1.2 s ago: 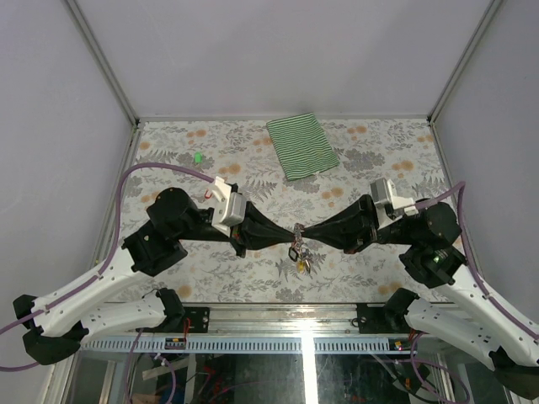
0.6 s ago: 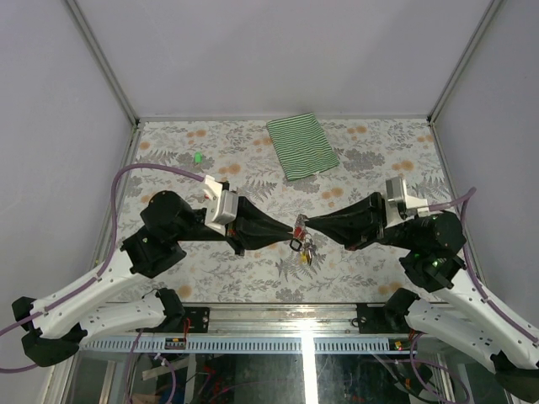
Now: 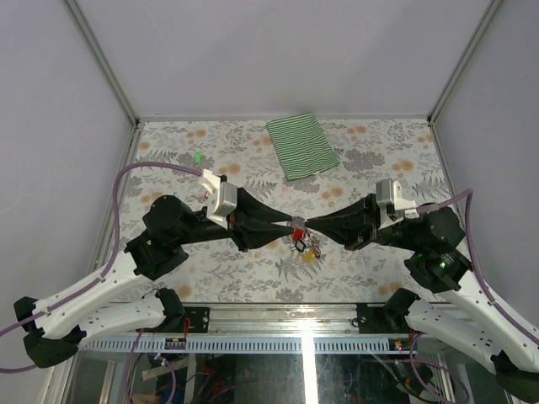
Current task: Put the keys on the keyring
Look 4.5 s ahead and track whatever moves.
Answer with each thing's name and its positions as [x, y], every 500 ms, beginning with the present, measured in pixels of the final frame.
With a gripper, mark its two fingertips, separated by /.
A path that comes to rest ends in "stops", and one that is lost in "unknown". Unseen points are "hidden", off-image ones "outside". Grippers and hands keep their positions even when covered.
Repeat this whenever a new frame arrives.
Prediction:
large keyring with tagged keys: [302, 237] [299, 242] [297, 245] [296, 246] [290, 240] [279, 237] [276, 233] [278, 232] stops
robot's left gripper: [294, 220]/[295, 228] [295, 223]/[296, 233] [299, 226]/[300, 233] [300, 231]/[300, 231] [292, 223]/[292, 223] [279, 226]/[279, 226] [284, 228]/[284, 228] [293, 219]/[296, 221] [262, 188]/[281, 199] [208, 197]/[236, 199]
robot's right gripper: [306, 221]/[306, 221] [302, 226]/[302, 226] [300, 230]/[300, 230] [301, 230]/[301, 228] [314, 211]/[325, 192] [314, 223]/[337, 205] [320, 226]/[343, 208] [324, 227]/[350, 214] [340, 218]/[370, 207] [360, 212]/[392, 205]

